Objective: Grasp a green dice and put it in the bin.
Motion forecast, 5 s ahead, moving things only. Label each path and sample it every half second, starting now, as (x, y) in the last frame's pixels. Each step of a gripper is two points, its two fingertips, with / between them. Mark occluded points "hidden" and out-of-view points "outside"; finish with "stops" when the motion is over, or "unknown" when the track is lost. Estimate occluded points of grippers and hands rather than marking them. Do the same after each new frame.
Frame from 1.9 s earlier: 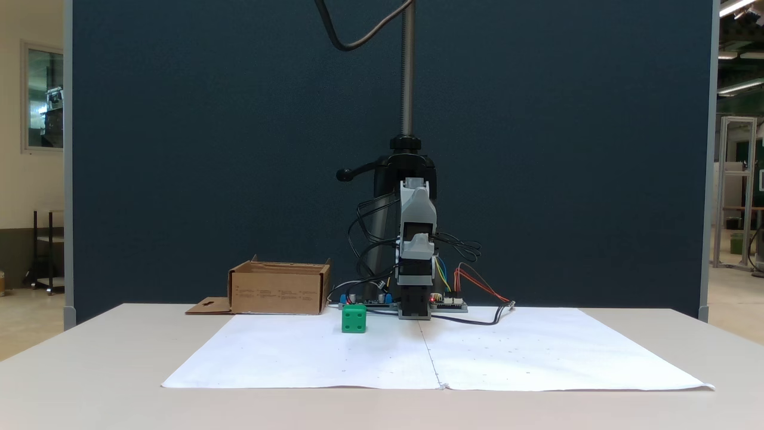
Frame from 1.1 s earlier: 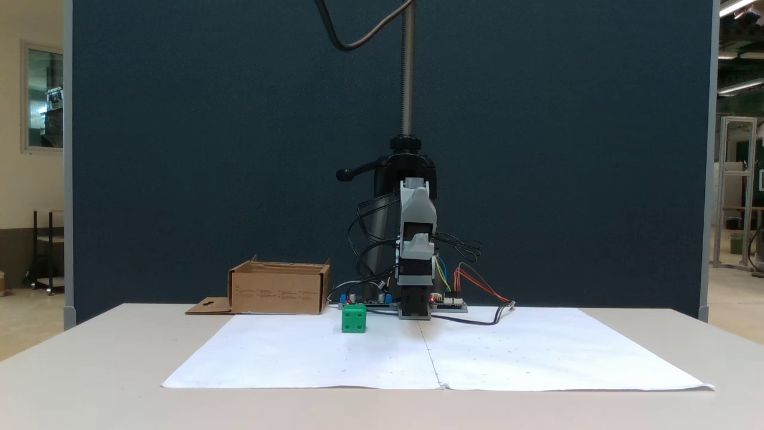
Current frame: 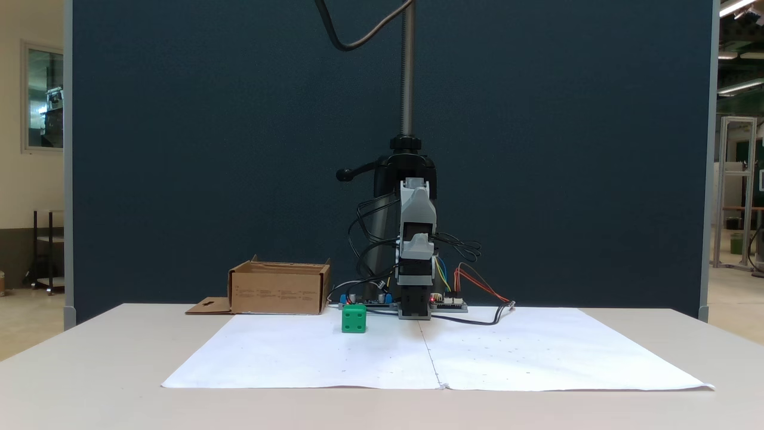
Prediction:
grey robot gripper: (421, 190)/(421, 195) (418, 204)/(418, 210) (409, 275)/(409, 274) (410, 279)/(410, 277) (412, 260)/(412, 257) (401, 254)/(403, 253) (381, 258)/(388, 257) (360, 261)/(372, 262) (350, 266)/(365, 267) (355, 270)/(368, 271) (364, 275)/(372, 275)

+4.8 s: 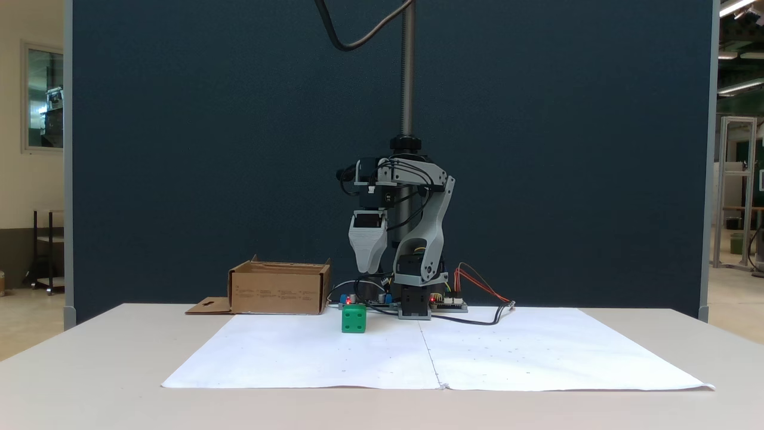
grey robot gripper: (364, 271)/(372, 272) (365, 280)/(371, 280) (365, 289)/(370, 288) (356, 298)/(362, 296) (353, 305)/(357, 302) (358, 309)/(359, 306) (356, 311)/(359, 308) (357, 317)/(359, 314) (355, 321)/(358, 317) (353, 325)/(357, 321) (350, 327)/(356, 322)

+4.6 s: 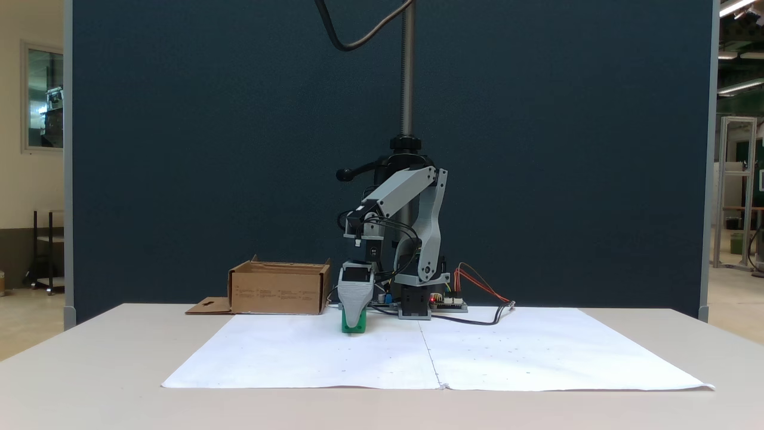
green dice: (353, 318) (353, 318) (353, 318) (353, 318) (354, 318) (350, 292) (330, 238) (275, 228) (271, 250) hidden hidden
grey robot gripper: (352, 326)/(357, 321) (350, 328)/(356, 323) (347, 329)/(355, 324) (345, 331)/(355, 325) (346, 331)/(355, 326) (339, 303)/(351, 300) (314, 246)/(335, 247) (254, 234)/(284, 240) (255, 257)/(285, 259) (227, 235)/(264, 252) (285, 171)/(318, 211)

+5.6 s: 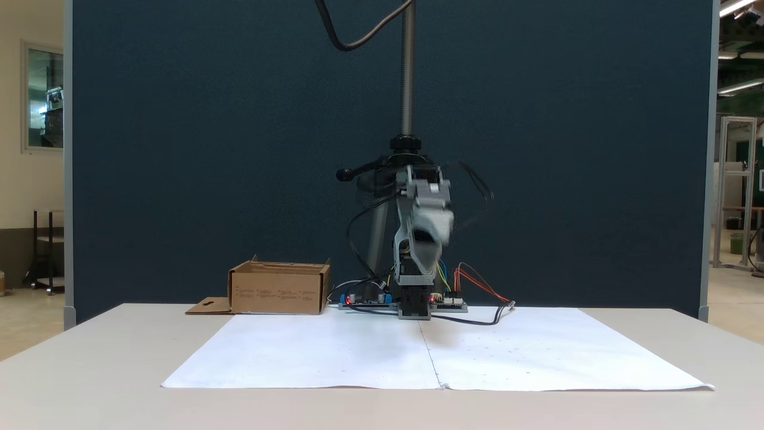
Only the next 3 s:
grey robot gripper: (444, 241)/(429, 272) (425, 260)/(421, 286) (421, 258)/(419, 293) (424, 245)/(420, 291) (428, 214)/(426, 224) (425, 207)/(425, 213) (425, 207)/(425, 213)

